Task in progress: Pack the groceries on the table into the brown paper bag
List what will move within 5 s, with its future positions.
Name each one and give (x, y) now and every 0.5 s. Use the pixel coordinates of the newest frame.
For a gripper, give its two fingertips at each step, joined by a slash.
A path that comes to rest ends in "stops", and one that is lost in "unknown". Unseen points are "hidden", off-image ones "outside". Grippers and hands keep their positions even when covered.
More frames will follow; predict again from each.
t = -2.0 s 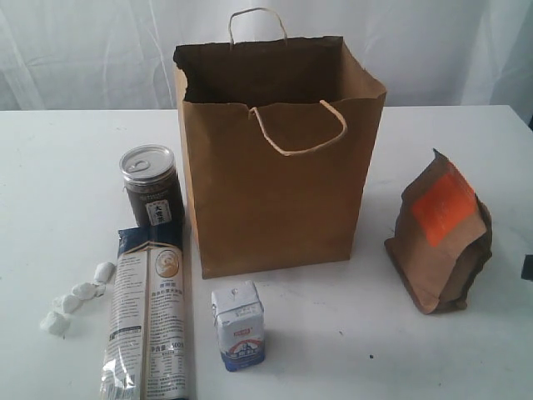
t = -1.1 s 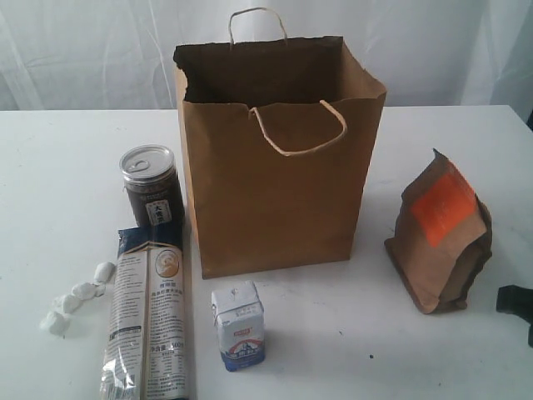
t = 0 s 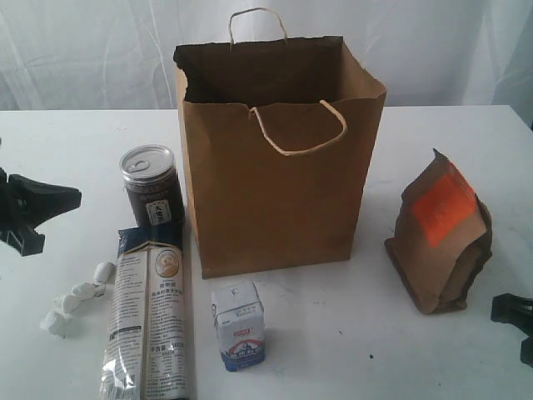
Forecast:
dark can with silver lid: (152, 188) (152, 188) (152, 188) (152, 188) (153, 187) (154, 183) (152, 181) (149, 176) (149, 162) (148, 134) (123, 62)
robot's left gripper: (105, 181)/(106, 183) (91, 167)/(118, 192) (97, 153)/(125, 186) (134, 144)/(167, 204) (160, 127)/(187, 175) (178, 136)/(205, 183) (181, 132)/(207, 166) (182, 132)/(208, 165) (181, 114)/(207, 142) (181, 88)/(202, 127) (149, 11)/(175, 45)

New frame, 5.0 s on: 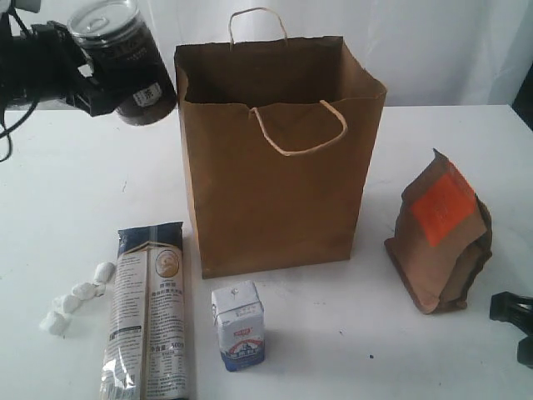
dark can with silver lid: (123, 62) (109, 10) (109, 0) hidden (266, 15) (263, 38) (261, 45) (261, 44) (262, 42) hidden hidden
brown paper bag with handles: (277, 158) (277, 158) (277, 158) (277, 158) (277, 158) (277, 158) (277, 158) (277, 158) (277, 158) (264, 154) (268, 154)
robot's left gripper: (149, 11)/(175, 45) outside outside outside outside outside/(348, 31) outside/(345, 30) outside/(344, 29) outside/(346, 25) outside/(353, 10) outside/(353, 10)
robot's right gripper: (520, 356)/(521, 356) (516, 341)/(517, 341) (517, 314)/(517, 314) (514, 316)/(514, 316) (513, 313)/(513, 313) stops

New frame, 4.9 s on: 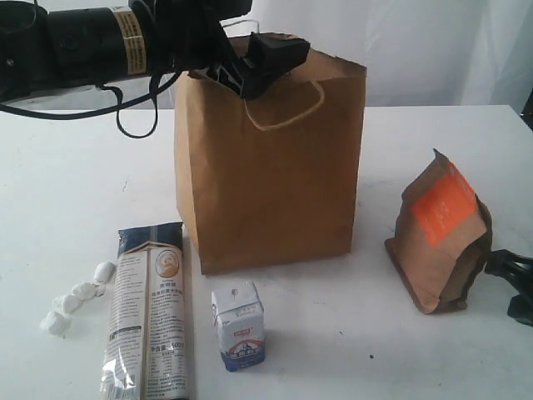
robot's left gripper: outside/(353, 10) outside/(358, 8) outside/(367, 16) (331, 89)/(320, 171) (312, 95)/(313, 105) outside outside outside outside outside outside
robot's right gripper: (513, 311)/(513, 311) (513, 311)/(513, 311) (513, 311)/(513, 311) (513, 311)/(513, 311) (515, 228)/(515, 228) (517, 191)/(518, 191) outside outside outside outside (502, 241)/outside

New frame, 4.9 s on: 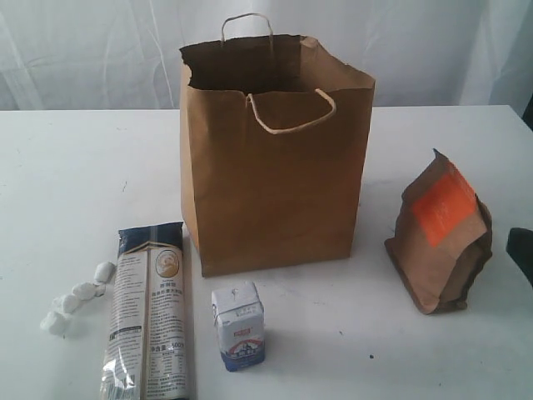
brown pouch with orange label: (441, 235) (441, 235) (441, 235) (419, 227) hidden hidden hidden (316, 0) (300, 34) (283, 69) (246, 104)
robot's right gripper: (509, 244)/outside (458, 251)/outside (417, 255)/(484, 241) (406, 253)/(436, 241) (483, 216)/(523, 213) outside outside outside (330, 21)/(353, 13) (332, 10)/(364, 3) (332, 10)/(364, 3)

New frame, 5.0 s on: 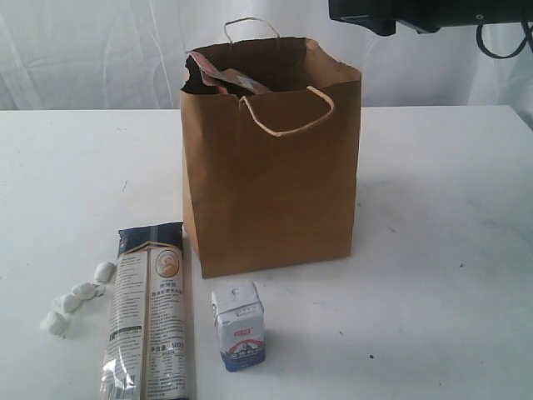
robot's left gripper: outside outside outside outside outside outside outside (3, 197)/(6, 197) (140, 206)/(143, 207) (141, 156)/(144, 156) (140, 159)/(147, 160)
robot's right gripper: (332, 10)/(364, 3) outside outside outside stops

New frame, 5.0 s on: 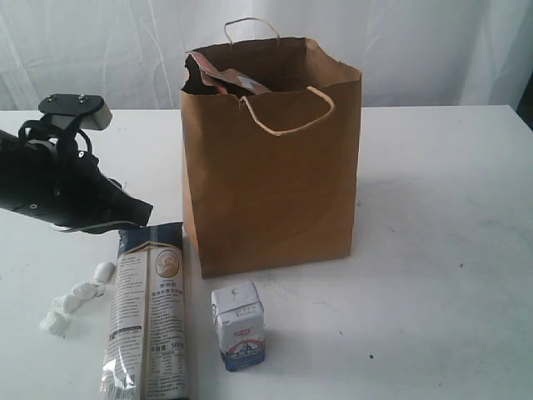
robot's left gripper: (140, 159)/(147, 160) (114, 158)/(183, 163) (114, 161)/(182, 142) (115, 246)/(192, 228) (143, 239)/(215, 218) (153, 243)/(224, 222) (161, 248)/(231, 230) (179, 227)/(245, 207) (159, 241)/(230, 233) (169, 237)/(238, 231) (183, 237)/(215, 235)

